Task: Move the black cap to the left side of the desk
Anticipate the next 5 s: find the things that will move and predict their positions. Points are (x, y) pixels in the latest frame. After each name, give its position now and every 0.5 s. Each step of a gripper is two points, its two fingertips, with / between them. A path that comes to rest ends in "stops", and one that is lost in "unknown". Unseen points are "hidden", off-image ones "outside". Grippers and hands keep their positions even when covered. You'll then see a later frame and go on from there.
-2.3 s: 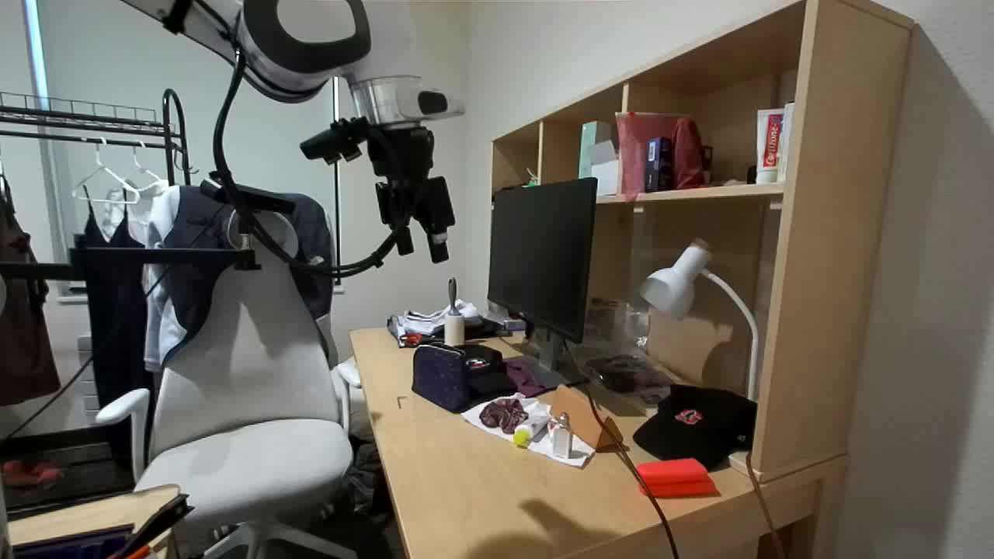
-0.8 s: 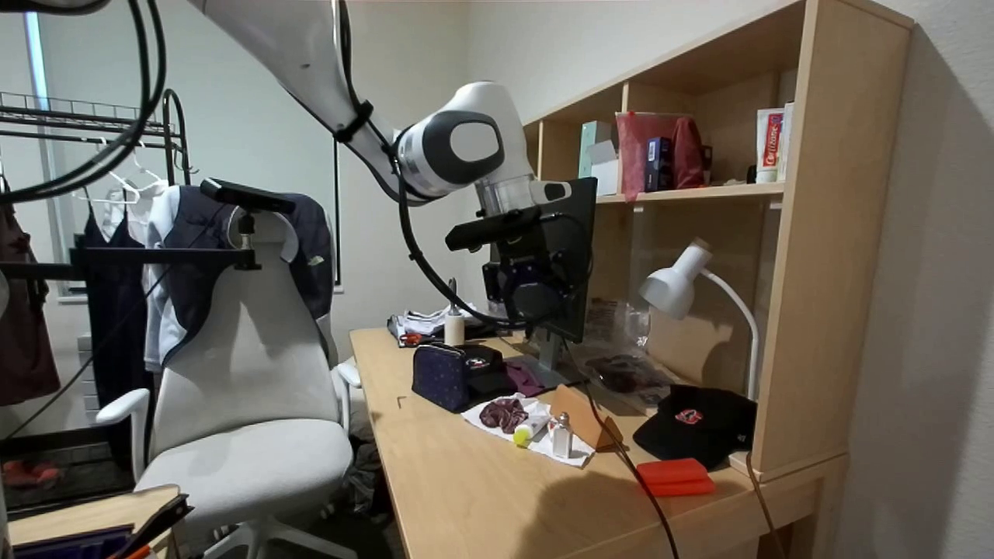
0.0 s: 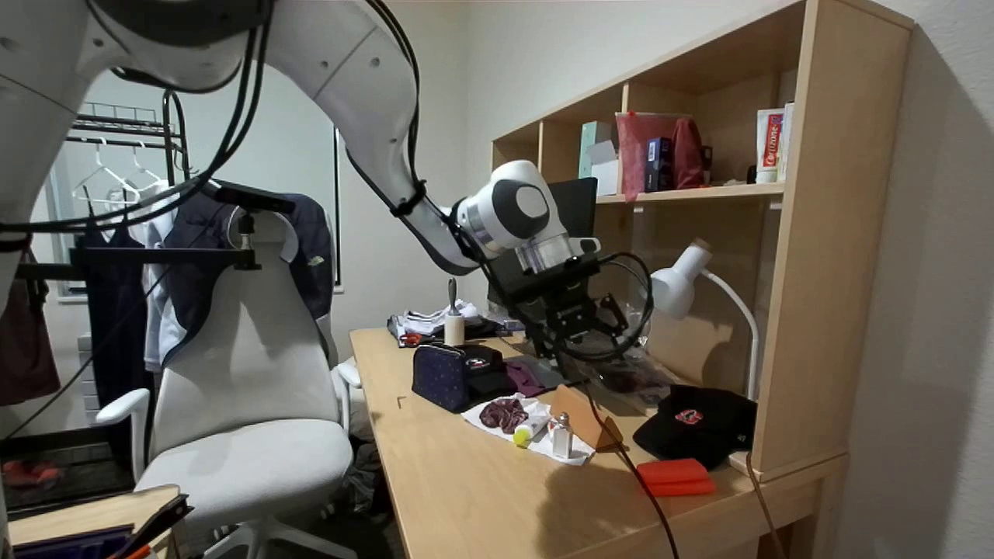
gripper: (621, 360)/(570, 377) (643, 384)/(594, 402) (651, 395)/(602, 412) (679, 425)/(631, 444) (676, 422)/(634, 444) (677, 433)/(641, 456) (676, 438)/(659, 450) (675, 433)/(673, 435) (695, 392)/(690, 396) (694, 374)/(688, 378) (677, 396)/(649, 411)

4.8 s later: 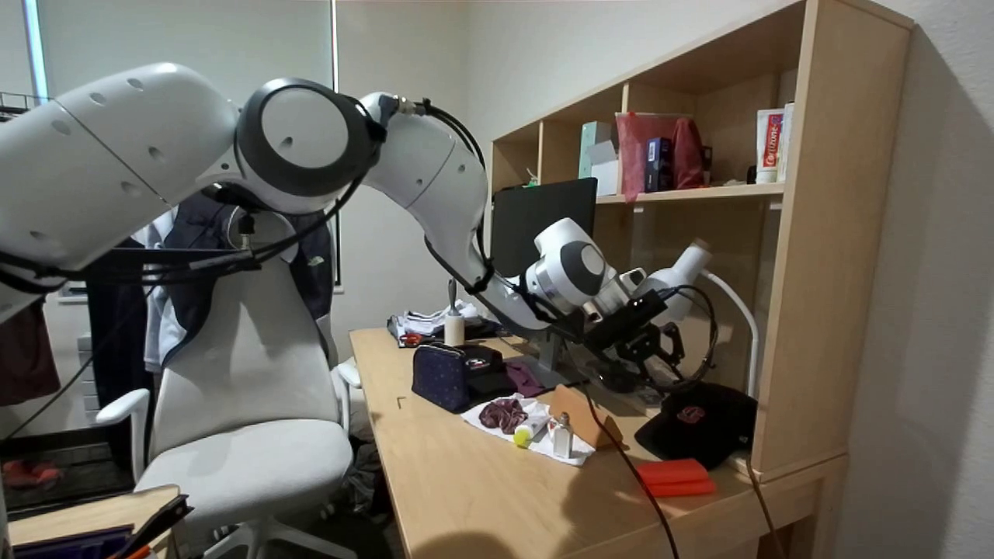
black baseball cap: (699, 424) (699, 424) (699, 424) (699, 424) (703, 422) (707, 420) (711, 412) (717, 384) (723, 356) (706, 336) (668, 337)
gripper: (684, 382)/(665, 393) (674, 418)/(635, 438) (678, 437)/(638, 460) (691, 435)/(653, 463) (704, 429)/(671, 462) (708, 436)/(690, 455) (714, 424)/(709, 430) (737, 386)/(732, 390) (734, 345)/(730, 348) (704, 313)/(699, 317) (638, 313)/(634, 315)

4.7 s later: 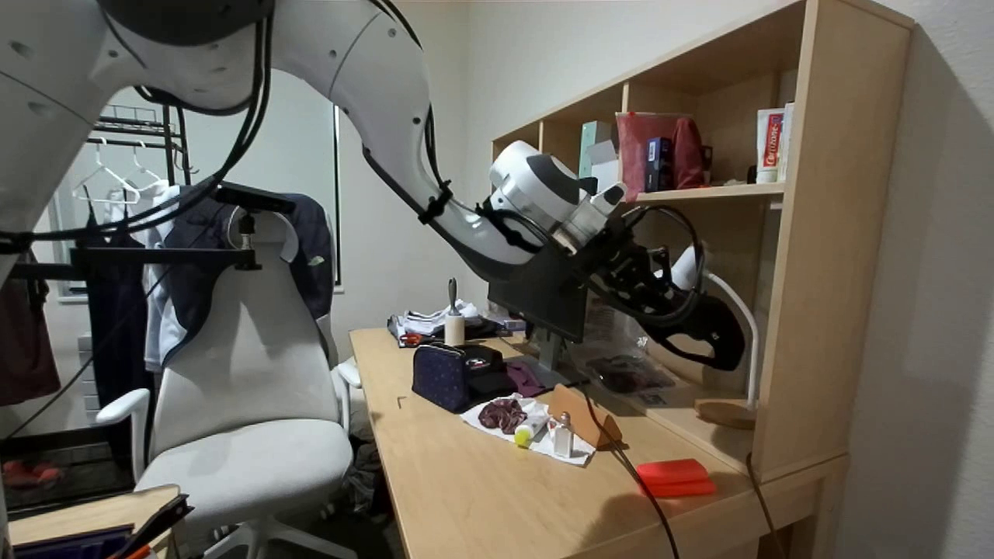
black baseball cap: (696, 328) (643, 345) (590, 363) (584, 327) (578, 290) (492, 287) (461, 283) (470, 293) (477, 306) (464, 332) (450, 349)
gripper: (677, 309)/(672, 313) (596, 320)/(592, 322) (575, 330)/(570, 331) (569, 325)/(564, 327) (557, 248)/(552, 251) (487, 252)/(482, 254) (466, 256)/(462, 258) (484, 279)/(480, 280) (489, 299)/(486, 300) (479, 312)/(476, 314) (480, 322)/(470, 328)

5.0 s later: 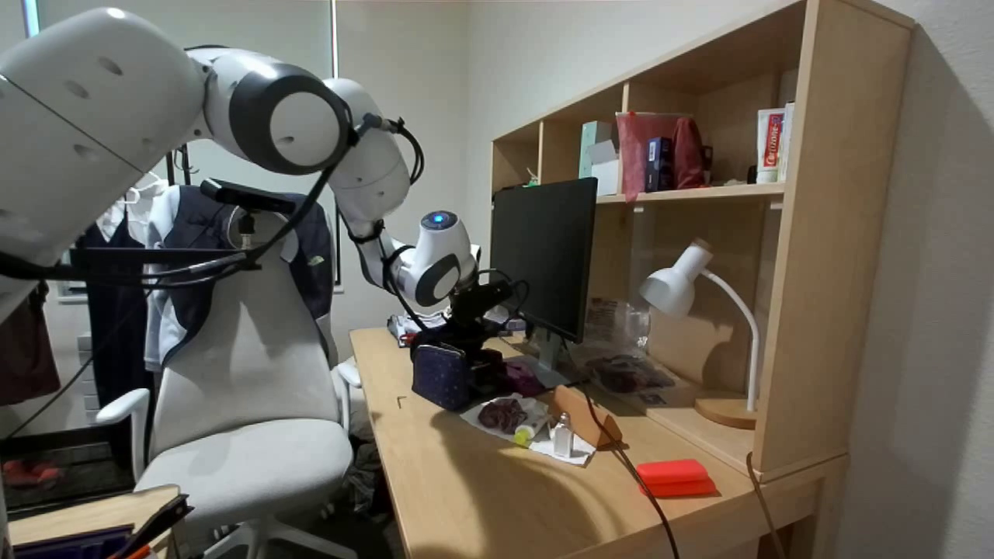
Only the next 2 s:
gripper: (480, 322)/(470, 328) (531, 306)/(506, 324) (587, 294)/(549, 318) (573, 323)/(525, 343) (524, 382)/(478, 385)

